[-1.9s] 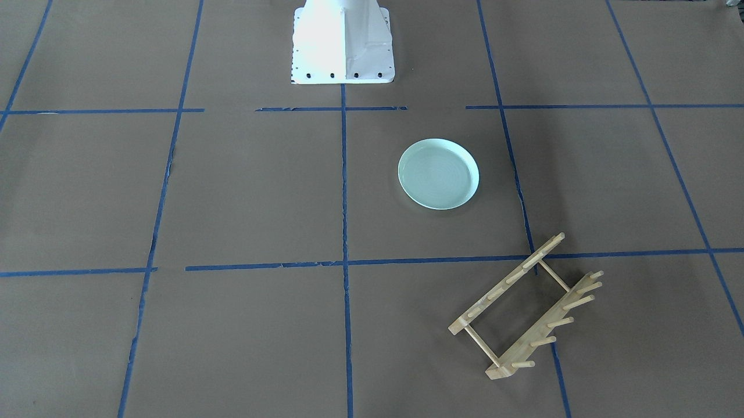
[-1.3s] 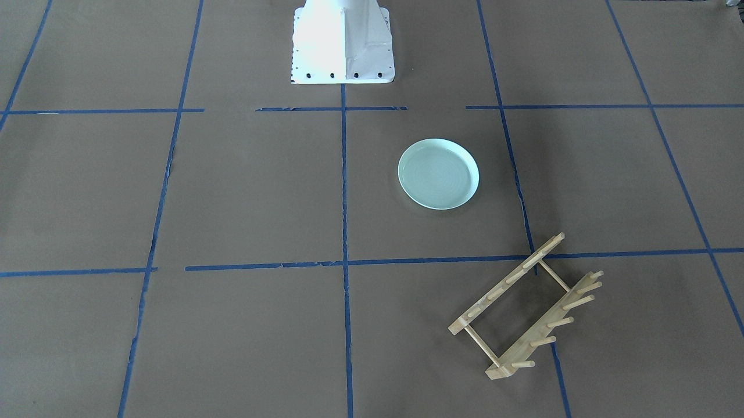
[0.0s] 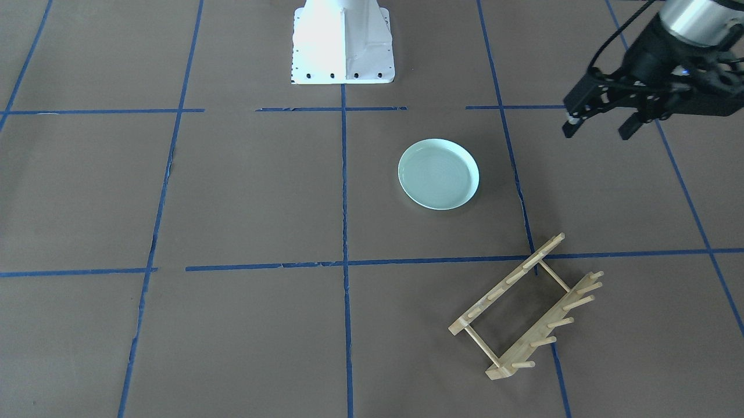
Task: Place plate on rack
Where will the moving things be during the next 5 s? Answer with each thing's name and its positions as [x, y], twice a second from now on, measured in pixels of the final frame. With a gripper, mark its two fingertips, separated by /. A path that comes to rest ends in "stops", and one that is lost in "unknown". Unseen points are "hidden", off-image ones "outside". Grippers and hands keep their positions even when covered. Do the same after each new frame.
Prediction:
pale green plate: [438, 174] [438, 174] [438, 174] [438, 174] [439, 174] [439, 173] [439, 172] [439, 165] [475, 154] [511, 143] [540, 145]
robot's left gripper: [619, 137]/[567, 134] [531, 147]/[481, 147] [479, 158]/[434, 161] [441, 172]/[401, 177] [423, 169]/[386, 174] [417, 172]/[386, 176] [406, 175]/[396, 176] [404, 170]/[402, 170] [428, 144]/[427, 144] [471, 125]/[470, 125] [501, 116]/[499, 116]

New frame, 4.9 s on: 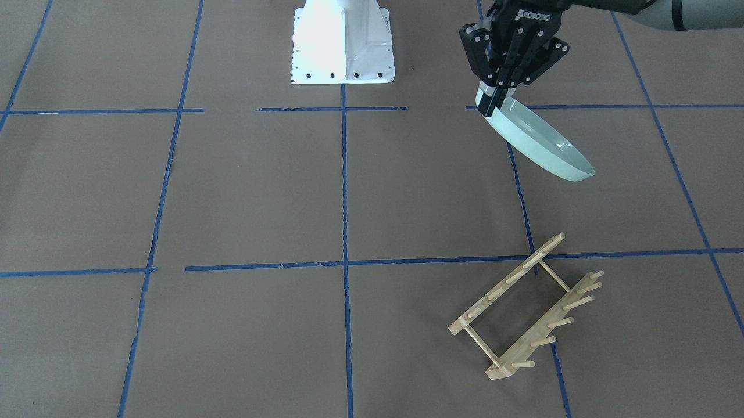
pale green plate: [536, 136] [551, 168] [565, 200] [574, 234] [569, 272] [564, 310] [552, 315] [544, 317] [540, 318] [535, 320] [529, 322]
robot's left gripper: [488, 116]/[486, 116] [533, 131]/[532, 131] [554, 161]/[553, 160] [580, 210]/[580, 209] [591, 263]/[591, 262] [566, 288]/[566, 288] [550, 294]/[549, 293] [542, 298]/[542, 297] [533, 301]/[533, 301] [533, 304]/[532, 304] [533, 308]/[533, 307]

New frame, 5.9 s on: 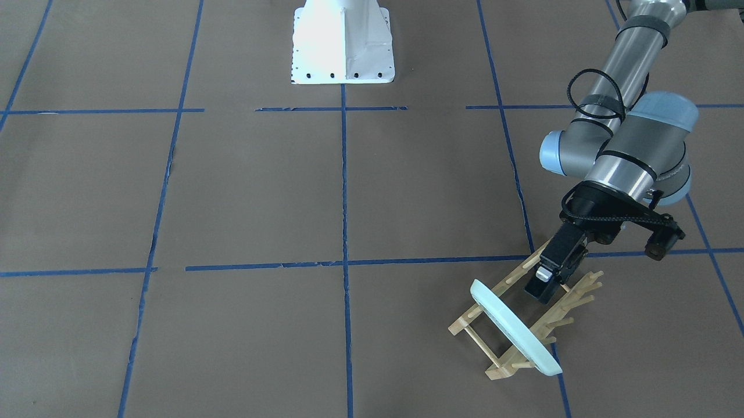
robot's left gripper: [539, 303]/[529, 297] [545, 296]/[527, 286] [579, 268]/[540, 256] [637, 247]/[579, 238] [696, 228]/[638, 221] outside outside outside outside stops

